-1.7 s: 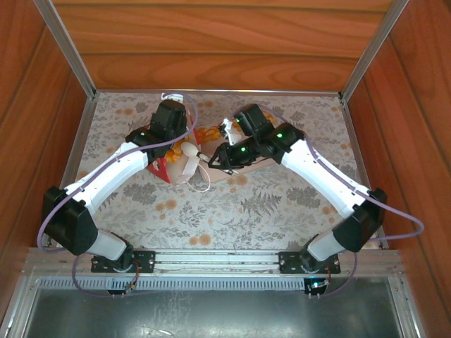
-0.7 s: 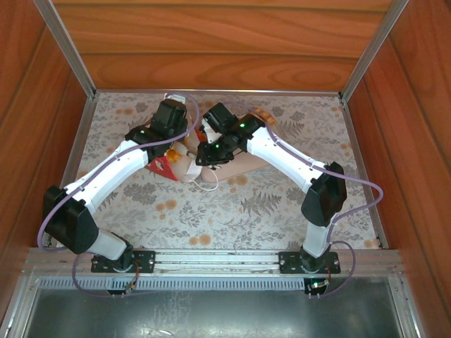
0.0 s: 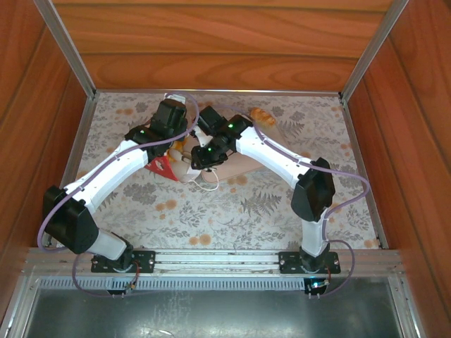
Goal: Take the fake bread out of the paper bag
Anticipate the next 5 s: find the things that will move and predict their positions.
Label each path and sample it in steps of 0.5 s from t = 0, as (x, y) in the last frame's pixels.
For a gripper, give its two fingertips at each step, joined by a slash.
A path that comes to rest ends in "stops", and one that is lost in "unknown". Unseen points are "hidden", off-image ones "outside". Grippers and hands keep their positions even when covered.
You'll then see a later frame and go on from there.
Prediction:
white-tipped metal tongs: (190, 160) (191, 160) (191, 158) (192, 155) (197, 153) (201, 155) (206, 159) (219, 163) (237, 159) (261, 151) (281, 152)
ring-shaped bread: (173, 150) (173, 149) (173, 148) (172, 147) (173, 146) (175, 145) (178, 145) (189, 143) (208, 132) (244, 128) (269, 139)
round orange bun: hidden hidden hidden hidden (163, 150) (163, 150) (166, 148) (171, 145) (174, 144) stops
robot's right gripper: (193, 168)/(203, 165) (194, 166)/(203, 163) (194, 164)/(204, 161) (195, 162)/(202, 160) (198, 160)/(205, 158) (202, 162)/(209, 161) (205, 165)/(211, 164) (220, 175)/(226, 173) (236, 169)/(242, 168) (268, 156)/(275, 157) (278, 160)/(285, 162)

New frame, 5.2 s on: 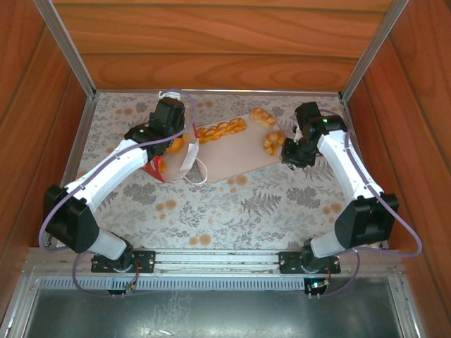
white-tipped metal tongs: (287, 153) (289, 155) (289, 153) (289, 151) (272, 149) (235, 152) (204, 156) (194, 154) (194, 151) (190, 154) (184, 155)
robot's left gripper: (168, 115)/(169, 115) (169, 115)/(169, 115) (169, 116)/(169, 116) (169, 116)/(169, 116) (167, 117)/(167, 117) (169, 117)/(169, 117) (170, 118)/(170, 118) (171, 122)/(171, 122) stops
robot's right gripper: (283, 162)/(290, 164) (285, 164)/(295, 167) (283, 159)/(295, 163) (288, 156)/(297, 159) (269, 153)/(274, 155) (227, 147)/(233, 148) (204, 163)/(211, 163) (195, 161)/(204, 161) (193, 157)/(203, 157) (191, 159)/(200, 159) (183, 162)/(193, 162)

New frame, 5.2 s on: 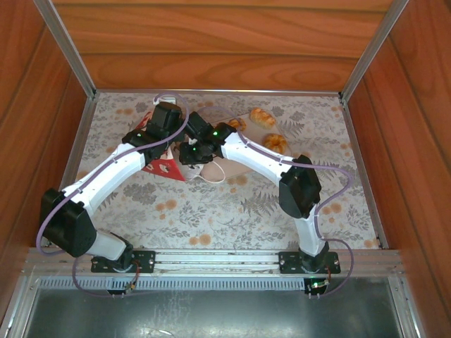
white-tipped metal tongs: (181, 154) (183, 163) (185, 171) (185, 171) (185, 172) (192, 170) (203, 167) (225, 165) (242, 179) (238, 184) (238, 184)
round orange bun: hidden hidden (175, 148) (175, 149) (175, 150) (173, 150) (169, 149) (163, 149) stops
robot's left gripper: (174, 123)/(174, 123) (174, 124)/(174, 124) (174, 124)/(175, 124) (174, 123)/(174, 123) (174, 123)/(174, 123) (173, 122)/(173, 122) (168, 121)/(168, 121) (161, 122)/(161, 122) stops
robot's right gripper: (180, 160)/(191, 160) (178, 161)/(187, 161) (181, 166)/(191, 165) (184, 176)/(194, 173) (178, 177)/(187, 174) (178, 177)/(180, 176) (187, 170)/(189, 169) (220, 168)/(222, 167) (233, 180)/(235, 179) (228, 192)/(234, 189) (224, 186)/(238, 179)

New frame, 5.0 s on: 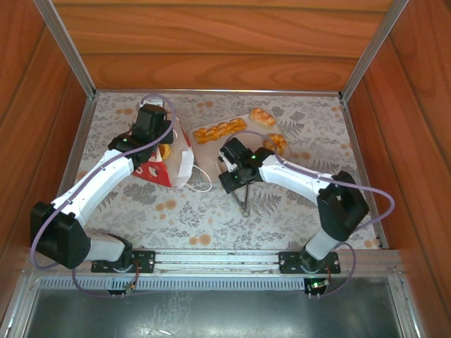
white-tipped metal tongs: (238, 184) (238, 184) (238, 184) (239, 180) (240, 176) (241, 171) (230, 170) (219, 170) (209, 168) (199, 168) (194, 164)
robot's right gripper: (224, 186)/(238, 179) (231, 199)/(255, 194) (227, 197)/(249, 193) (230, 193)/(245, 191) (234, 192)/(239, 191) (236, 176)/(241, 176) (223, 167)/(227, 167) (214, 176)/(219, 175) (207, 178)/(213, 178) (196, 174)/(202, 175) (187, 168)/(196, 169)

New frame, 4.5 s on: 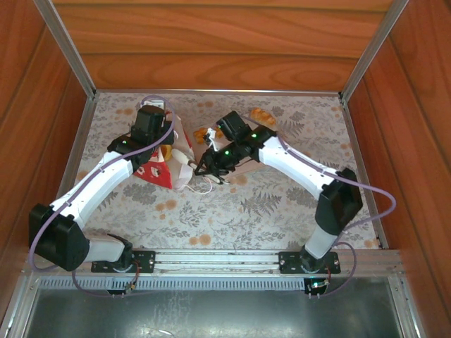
white-tipped metal tongs: (199, 168) (194, 164) (188, 160) (185, 157) (195, 157) (205, 156) (220, 153) (237, 149) (251, 146) stops
round orange bun: (163, 151) hidden hidden hidden hidden (176, 145) hidden hidden hidden hidden hidden
robot's left gripper: (163, 124)/(163, 124) (167, 125)/(167, 125) (168, 125)/(168, 125) (169, 126)/(169, 126) (164, 124)/(165, 124) (158, 122)/(158, 122) (154, 120)/(155, 120) stops
robot's right gripper: (196, 175)/(202, 175) (187, 168)/(196, 169) (184, 167)/(194, 167) (180, 164)/(188, 164) (184, 164)/(189, 164) (199, 162)/(204, 161) (227, 168)/(232, 167) (253, 155)/(259, 153) (261, 146)/(266, 143) (261, 145)/(265, 143) (255, 156)/(262, 152)

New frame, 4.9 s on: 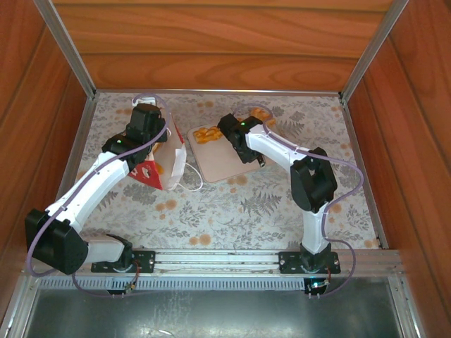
white-tipped metal tongs: (254, 148) (252, 150) (250, 151) (222, 158) (195, 164) (184, 159) (180, 155) (178, 153) (180, 153) (183, 153) (194, 156)
toast slice: (153, 146) (154, 146) (155, 146) (154, 146) hidden hidden hidden hidden hidden (159, 143) (170, 142)
robot's left gripper: (153, 122)/(153, 122) (152, 121)/(153, 121) (153, 122)/(154, 122) (156, 122)/(156, 122) (158, 123)/(158, 123) (159, 123)/(159, 123) (163, 124)/(163, 124) (165, 126)/(166, 126) (166, 126)/(166, 126) (166, 124)/(166, 124) (164, 122)/(165, 122)
robot's right gripper: (256, 154)/(263, 150) (254, 162)/(262, 157) (253, 165)/(260, 162) (220, 163)/(227, 161) (192, 173)/(198, 173) (177, 161)/(184, 164) (175, 158)/(183, 162) (173, 156)/(181, 160) (172, 155)/(177, 157) (179, 156)/(184, 158) (192, 162)/(196, 163)

